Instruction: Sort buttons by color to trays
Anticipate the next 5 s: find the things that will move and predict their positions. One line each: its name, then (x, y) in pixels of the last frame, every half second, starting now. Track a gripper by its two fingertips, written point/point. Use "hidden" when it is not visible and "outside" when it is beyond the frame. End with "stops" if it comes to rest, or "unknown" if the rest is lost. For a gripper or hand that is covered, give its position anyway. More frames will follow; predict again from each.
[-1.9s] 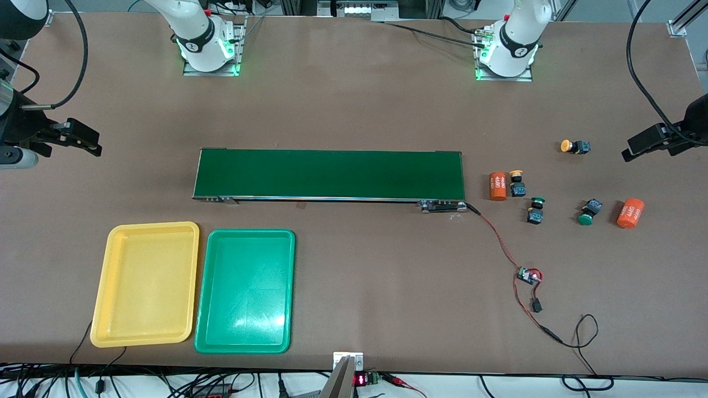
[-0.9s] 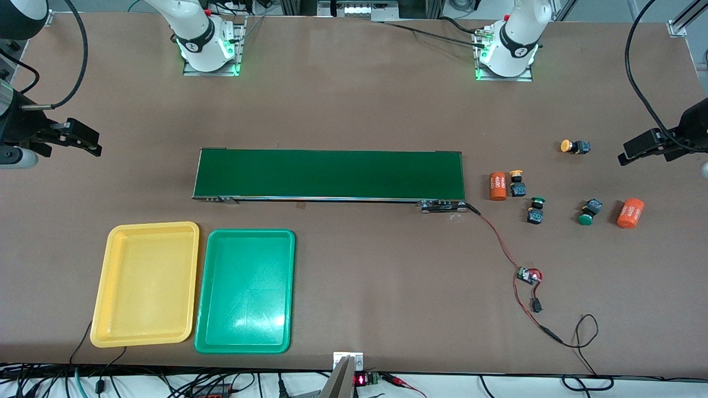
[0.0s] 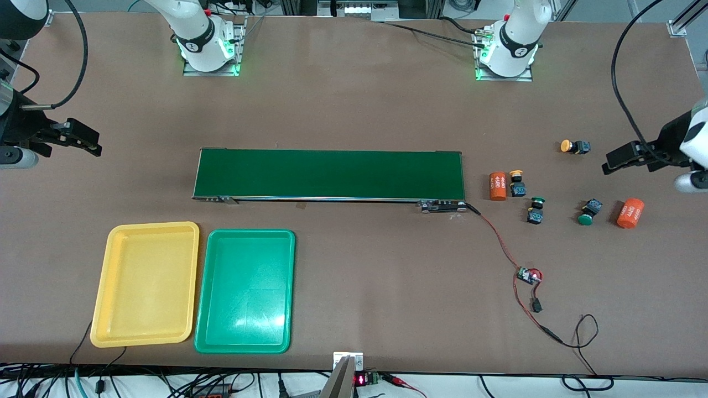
robot's left gripper: (603, 171)/(644, 169) (569, 190)/(605, 188) (548, 204)/(580, 202) (545, 212)/(575, 212) (540, 214)/(569, 216) (526, 208)/(555, 212) (523, 205)/(551, 210) (521, 206)/(549, 210) (518, 203)/(545, 207) (517, 210)/(543, 216) (523, 211)/(544, 217)
robot's right gripper: (52, 153)/(98, 152) (53, 153)/(98, 153) (52, 153)/(98, 153) (53, 155)/(99, 154) (56, 158)/(101, 158) (56, 161)/(101, 160) (54, 161)/(100, 161) (53, 162)/(98, 162) (53, 165)/(98, 165) stops

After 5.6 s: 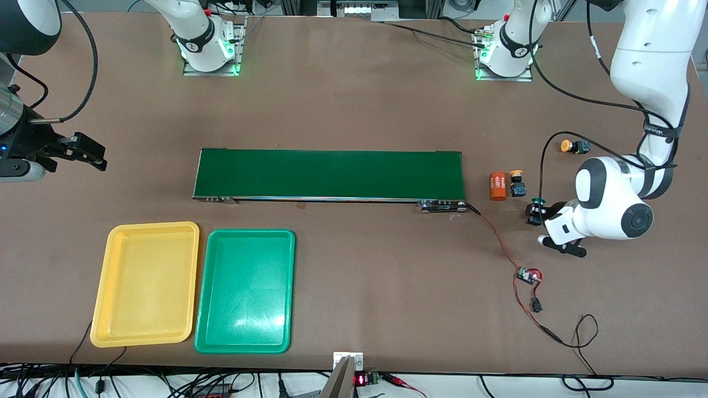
green push button with black body: (535, 211) (509, 199) (465, 188) (433, 180) (430, 180) (427, 180) (421, 180) (415, 180) (409, 180) (403, 179) (396, 179)
robot's left gripper: (527, 212)/(538, 216) (492, 200)/(504, 204) (436, 188)/(449, 191) (428, 182)/(440, 185) (425, 181)/(451, 186) (455, 169)/(490, 173) (480, 184)/(513, 187) (490, 198)/(520, 202) (527, 205)/(555, 206) (518, 203)/(545, 204) (513, 199)/(539, 200)

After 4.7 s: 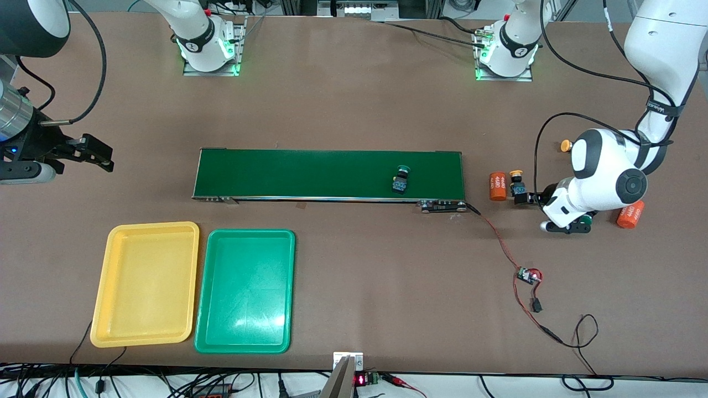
green push button with black body: (400, 179) (394, 179) (388, 179) (382, 179) (375, 179) (369, 179) (362, 179) (356, 179) (350, 178) (344, 178) (337, 178)
yellow push button with black body: (517, 184) (517, 184) (517, 184) (517, 184) (517, 184) (519, 184) (516, 183) (492, 175) (459, 167) (444, 169) (442, 170)
robot's left gripper: (516, 201)/(542, 202) (511, 195)/(537, 197) (509, 191)/(536, 192) (508, 189)/(533, 190) (506, 186)/(531, 187) (511, 187)/(523, 187) (513, 188)/(524, 190) (487, 181)/(499, 186) (453, 171)/(465, 175) (441, 175)/(454, 178) (435, 174)/(452, 178)

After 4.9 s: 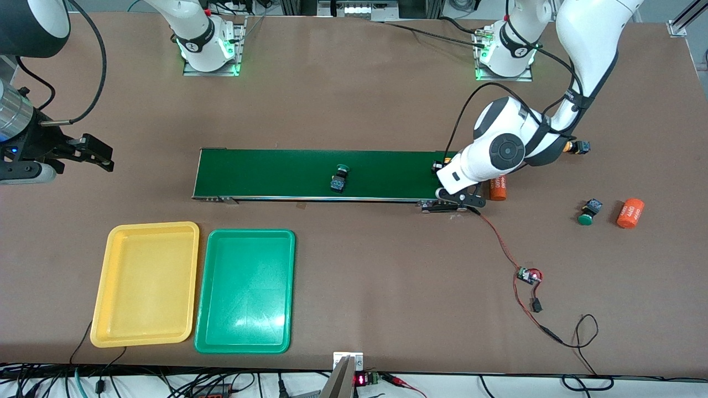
green push button with black body: (338, 178) (333, 178) (327, 178) (320, 178) (315, 178) (308, 178) (302, 178) (295, 178) (288, 178) (282, 178) (275, 178)
yellow push button with black body: (442, 170) (440, 171) (435, 171) (430, 171) (423, 171) (417, 171) (410, 171) (404, 171) (398, 171) (391, 171) (383, 171)
orange cylinder with white lettering: (498, 186) (498, 186) (498, 186) (498, 186) (498, 186) (497, 186) (497, 187) (497, 187) (493, 186) (478, 179) (454, 172)
robot's left gripper: (437, 174)/(451, 177) (436, 174)/(466, 176) (495, 187)/(526, 184) (492, 198)/(520, 196) (489, 194)/(516, 196) (486, 186)/(513, 188) (484, 186)/(510, 189) (485, 187)/(500, 189) (491, 188)/(506, 191) (477, 174)/(491, 182) (440, 163)/(448, 176)
robot's right gripper: (64, 170)/(110, 168) (65, 170)/(110, 168) (70, 172)/(115, 170) (85, 180)/(127, 178) (87, 180)/(129, 178) (106, 167)/(145, 166) (132, 146)/(168, 146) (165, 128)/(198, 132) (199, 128)/(230, 135) (205, 139)/(235, 148) (220, 158)/(251, 161)

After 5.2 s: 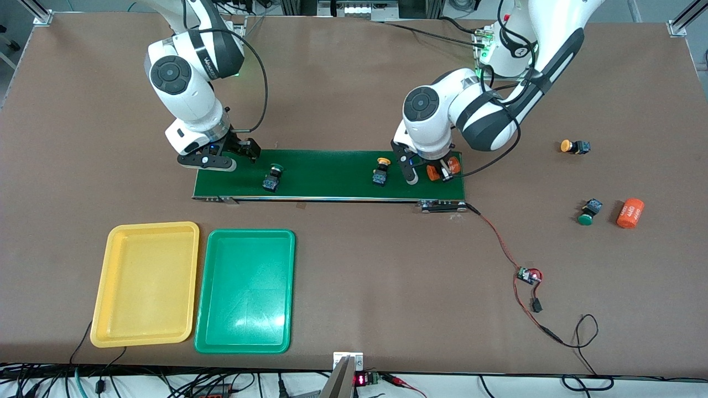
green push button with black body: (272, 178) (266, 178) (259, 178) (253, 178) (245, 179) (224, 197) (226, 251) (234, 274) (246, 278) (256, 279) (256, 279)
yellow push button with black body: (381, 171) (374, 171) (368, 171) (361, 171) (355, 171) (348, 170) (342, 170) (335, 170) (329, 170) (322, 170) (315, 170)
orange cylinder with white lettering: (444, 169) (441, 172) (438, 175) (432, 176) (424, 173) (417, 169) (410, 169) (404, 171) (398, 172) (392, 172) (385, 172)
robot's left gripper: (438, 164)/(445, 178) (437, 167)/(442, 181) (436, 165)/(445, 190) (462, 179)/(479, 205) (514, 194)/(543, 218) (564, 203)/(595, 219) (583, 211)/(612, 222) (580, 213)/(605, 224) (580, 207)/(604, 219) (581, 202)/(604, 215) (584, 207)/(594, 214)
robot's right gripper: (220, 158)/(251, 161) (226, 168)/(256, 171) (227, 172)/(257, 175) (234, 178)/(262, 181) (241, 184)/(254, 185) (209, 205)/(224, 204) (220, 267)/(235, 266) (226, 281)/(240, 279) (218, 281)/(247, 278) (205, 260)/(239, 258) (194, 209)/(229, 209)

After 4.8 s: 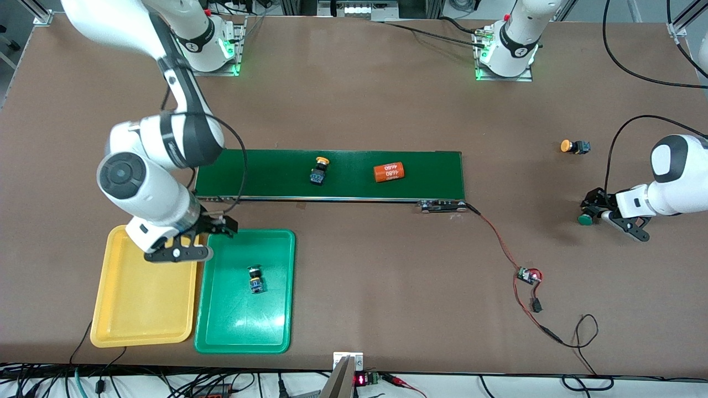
yellow push button with black body: (319, 170) (312, 170) (306, 170) (300, 170) (294, 170) (288, 170) (281, 170) (275, 169) (267, 170) (245, 181) (174, 220)
orange cylinder with white lettering: (388, 172) (382, 171) (376, 171) (369, 171) (363, 171) (356, 171) (350, 171) (343, 171) (337, 171) (330, 171) (324, 171)
green mushroom button with black body: (590, 211) (583, 212) (562, 207) (539, 197) (513, 183) (469, 171) (449, 172) (436, 175) (433, 178) (428, 178) (421, 178)
robot's left gripper: (583, 204)/(598, 214) (578, 205)/(588, 212) (555, 199)/(565, 206) (532, 189)/(543, 194) (506, 173)/(518, 177) (464, 165)/(476, 168) (442, 168)/(455, 171) (430, 174)/(453, 179) (436, 184)/(467, 188) (454, 189)/(487, 191) (472, 191)/(506, 187)
robot's right gripper: (193, 234)/(229, 233) (198, 194)/(231, 195) (228, 173)/(259, 177) (239, 170)/(269, 174) (244, 171)/(273, 176) (249, 169)/(278, 174) (253, 168)/(282, 173) (255, 171)/(281, 174) (261, 174)/(274, 175) (236, 189)/(249, 190) (165, 225)/(180, 223)

